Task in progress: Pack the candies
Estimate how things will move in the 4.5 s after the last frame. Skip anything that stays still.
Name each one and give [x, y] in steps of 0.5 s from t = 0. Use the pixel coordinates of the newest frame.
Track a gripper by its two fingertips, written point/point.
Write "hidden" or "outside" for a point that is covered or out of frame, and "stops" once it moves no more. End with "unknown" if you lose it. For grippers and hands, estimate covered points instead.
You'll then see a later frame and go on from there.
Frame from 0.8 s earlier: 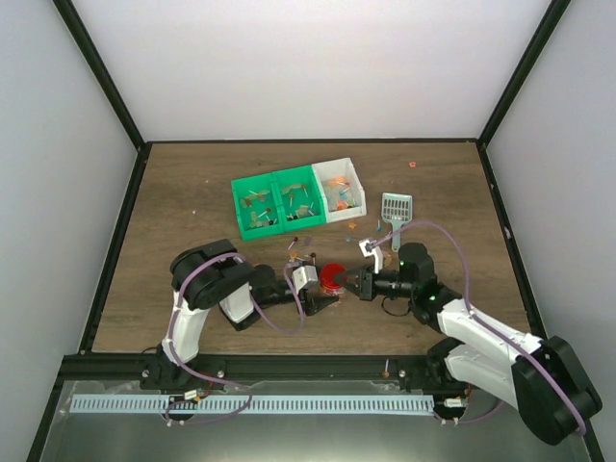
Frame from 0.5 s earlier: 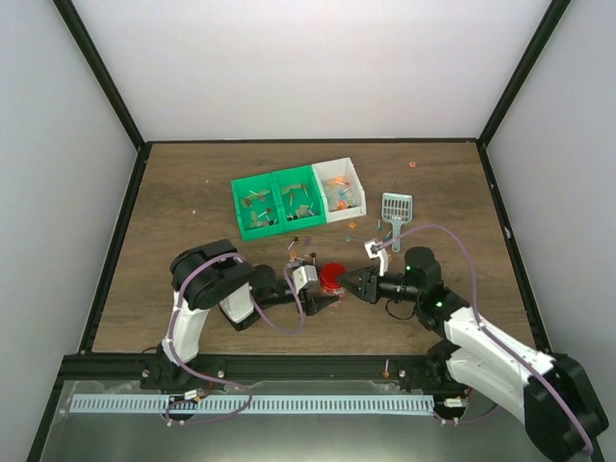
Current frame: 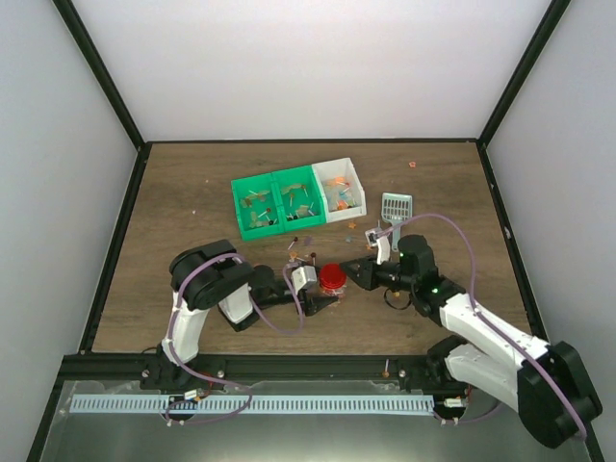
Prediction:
robot's left gripper: [328, 277]/[335, 300] [328, 277]/[335, 300] [328, 277]/[335, 300] [326, 274]/[335, 295] [326, 274]/[335, 295] [306, 283]/[320, 311] [289, 288]/[306, 314] [271, 240]/[298, 261] [236, 225]/[272, 233] [177, 220]/[214, 219]
robot's right gripper: [340, 266]/[343, 265] [336, 265]/[338, 265] [342, 269]/[343, 269] [334, 303]/[335, 302] [343, 287]/[344, 287] [349, 280]/[351, 280] [359, 267]/[367, 267] [388, 230]/[418, 232] [418, 216]/[449, 222] [416, 216]/[453, 221]

